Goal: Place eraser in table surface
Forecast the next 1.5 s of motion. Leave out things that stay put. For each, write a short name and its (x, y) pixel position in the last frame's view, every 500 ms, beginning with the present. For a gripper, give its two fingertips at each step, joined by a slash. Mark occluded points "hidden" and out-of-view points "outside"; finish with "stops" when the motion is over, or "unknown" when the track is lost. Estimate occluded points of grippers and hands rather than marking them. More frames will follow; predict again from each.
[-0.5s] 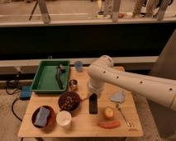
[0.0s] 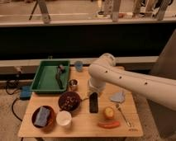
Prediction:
black eraser: (94, 103) (94, 105) (94, 110) (94, 113)
robot's right gripper: (92, 97)/(91, 97) (92, 99)/(91, 99) (92, 105)/(91, 105) (95, 108)/(87, 109)

